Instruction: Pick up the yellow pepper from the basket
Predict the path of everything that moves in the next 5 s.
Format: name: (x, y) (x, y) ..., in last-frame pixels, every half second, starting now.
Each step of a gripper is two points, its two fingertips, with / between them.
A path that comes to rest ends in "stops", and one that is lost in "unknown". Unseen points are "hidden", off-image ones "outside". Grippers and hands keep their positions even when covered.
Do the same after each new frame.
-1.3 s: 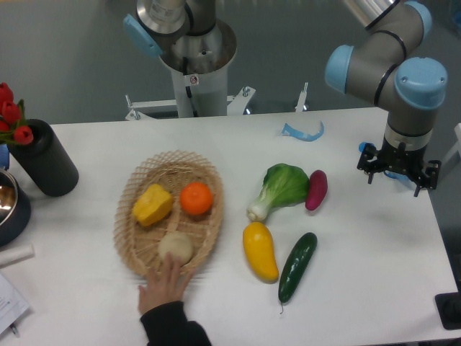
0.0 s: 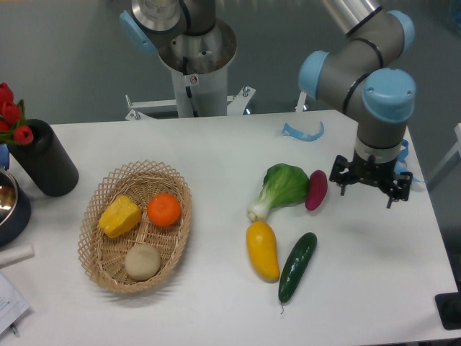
yellow bell pepper: (120, 216) (120, 216) (120, 216) (120, 216) (120, 216) (120, 216) (120, 216) (118, 217) (113, 221) (182, 216) (261, 210)
gripper: (387, 205)/(345, 193) (343, 199)/(303, 187) (275, 212)/(237, 197) (191, 218)/(161, 194) (152, 222)/(125, 197) (142, 222)/(113, 199) (137, 222)/(108, 200) (135, 223)/(112, 206) (125, 219)/(112, 209) (156, 223)/(139, 214) (267, 208)/(249, 202)

